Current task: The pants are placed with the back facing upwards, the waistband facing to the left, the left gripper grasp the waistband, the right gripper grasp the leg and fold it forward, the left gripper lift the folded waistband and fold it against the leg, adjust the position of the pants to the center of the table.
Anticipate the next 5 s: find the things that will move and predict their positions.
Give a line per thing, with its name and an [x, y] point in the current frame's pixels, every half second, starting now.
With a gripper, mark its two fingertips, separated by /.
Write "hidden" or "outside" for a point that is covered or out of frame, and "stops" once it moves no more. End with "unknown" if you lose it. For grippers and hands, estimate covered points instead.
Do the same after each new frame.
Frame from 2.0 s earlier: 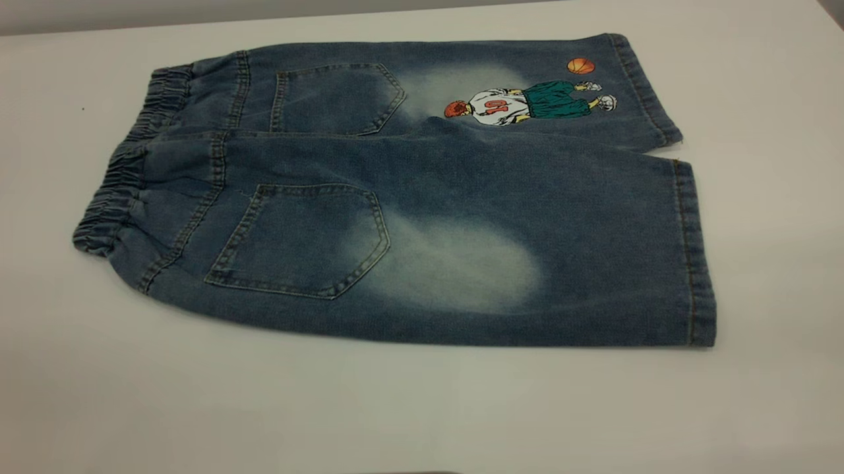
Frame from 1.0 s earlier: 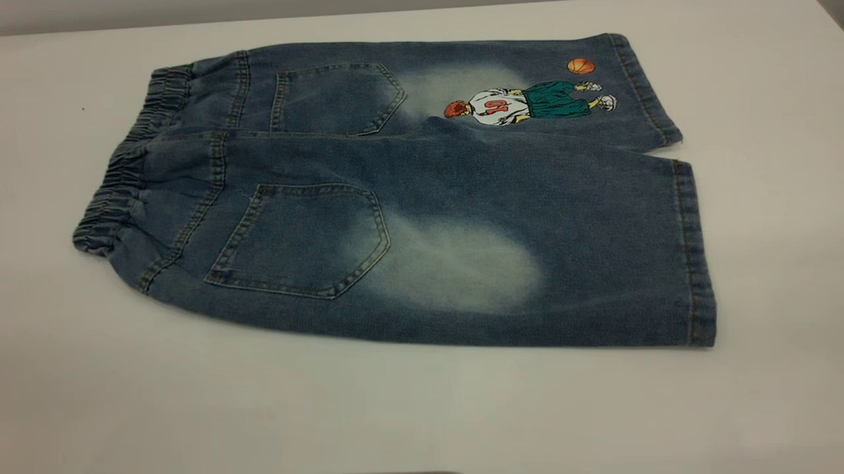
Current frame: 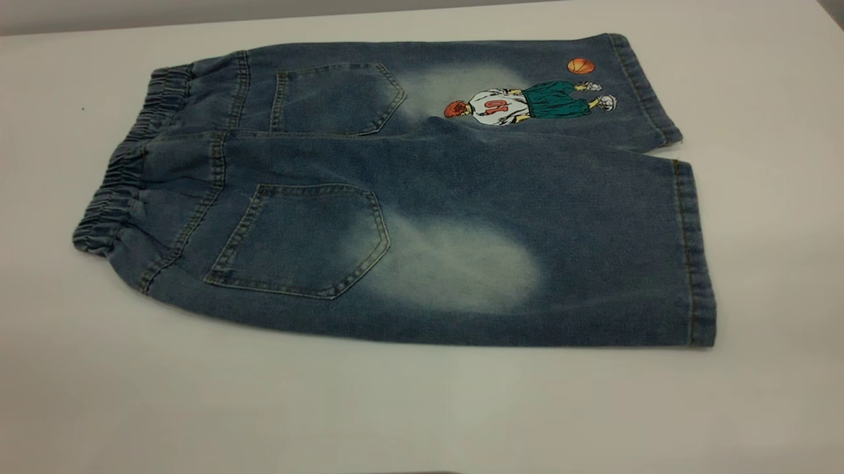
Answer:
left gripper: outside outside outside outside [58, 159]/[1, 156] [94, 218]/[13, 224] [117, 248]/[40, 255] [116, 246]/[86, 250] [119, 238]/[104, 240] [120, 215]/[106, 216] [121, 204]/[107, 205]
right gripper: outside outside outside outside outside outside outside outside outside [783, 17]/[798, 18] [748, 106]/[765, 109]

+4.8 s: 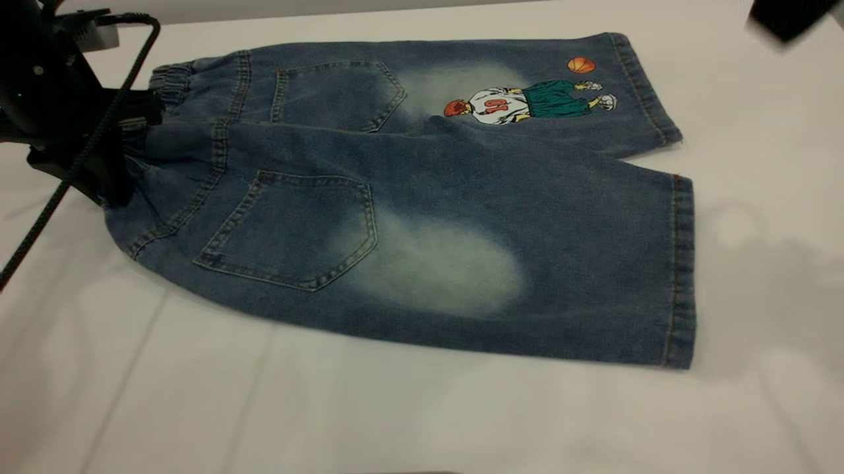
blue denim pants: [407, 195] [407, 195] [407, 195] [407, 194] [407, 193] [403, 182] [388, 143] [412, 111] [413, 91] [405, 77] [396, 67]
left gripper: [121, 204]/[107, 205] [121, 204]/[107, 205] [121, 204]/[107, 205] [123, 204]/[109, 205] [125, 204]/[110, 205] [128, 195]/[113, 196] [137, 142]/[122, 146] [179, 93]/[165, 98] [209, 35]/[197, 42] [211, 12]/[199, 19] [201, 6]/[188, 13]
right gripper: [772, 37]/[789, 39] [722, 180]/[738, 184] [676, 313]/[692, 319] [673, 330]/[688, 334] [670, 346]/[683, 349] [661, 291]/[674, 295] [629, 117]/[642, 121] [655, 17]/[669, 19] outside outside outside

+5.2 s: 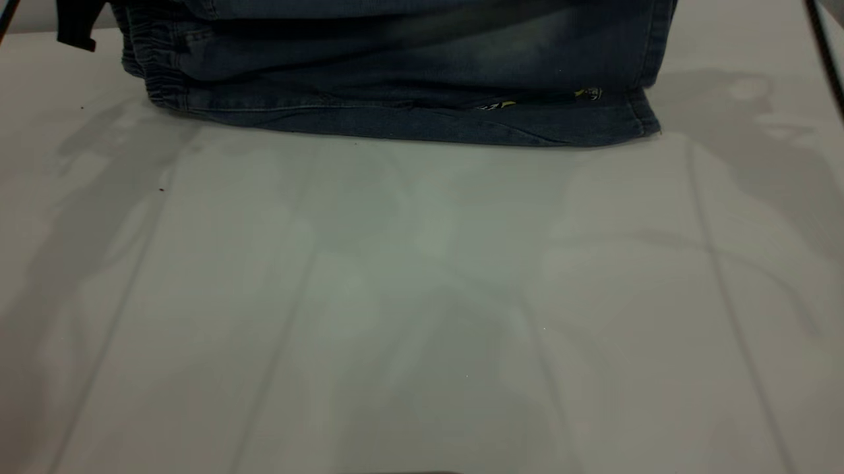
left gripper: [198, 4]/[185, 11] [207, 27]/[192, 33] outside outside outside [149, 26]/[103, 39] [142, 30]/[94, 38] [178, 46]/[151, 53] [203, 53]/[191, 60] [193, 35]/[181, 42] [182, 16]/[171, 24]
right gripper: outside outside outside outside outside outside [510, 33]/[575, 13] outside outside outside [456, 38]/[480, 37]

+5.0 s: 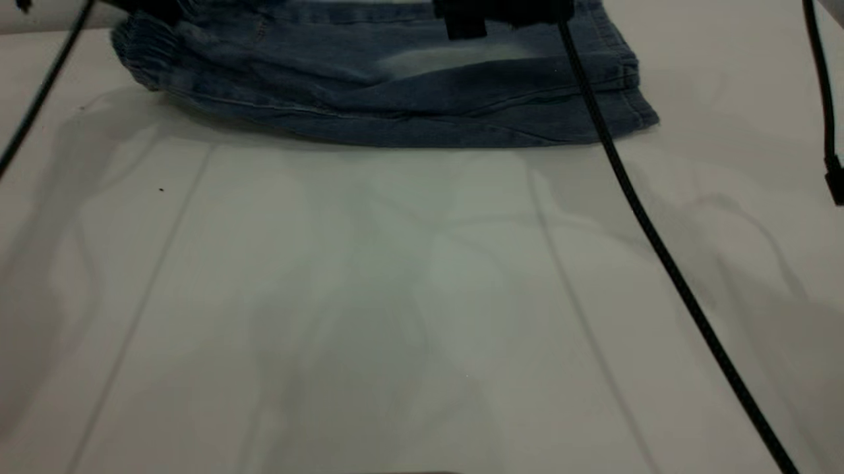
blue denim pants: [386, 71] [352, 74] [334, 95] [354, 108] [381, 116] [414, 113] [442, 112] [448, 136] stops
left gripper: [182, 16]/[171, 24] outside outside outside outside outside outside outside [386, 49]/[324, 15] [367, 109]/[308, 73] [357, 154]/[302, 119]
right gripper: [456, 38]/[480, 37] [441, 98]/[460, 100] [365, 183]/[385, 184] [387, 83]/[400, 81] [400, 22]/[409, 20] outside outside outside outside outside outside

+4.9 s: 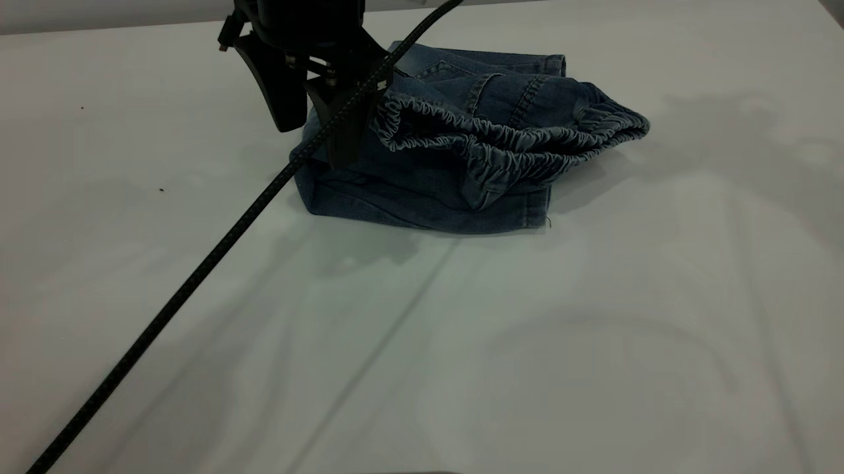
left gripper: [344, 165]/[289, 129] [423, 96]/[369, 67] [454, 92]/[407, 63] [437, 153]/[401, 122] [436, 176]/[398, 150] [436, 129]/[382, 103] [434, 95]/[374, 68] outside outside outside outside

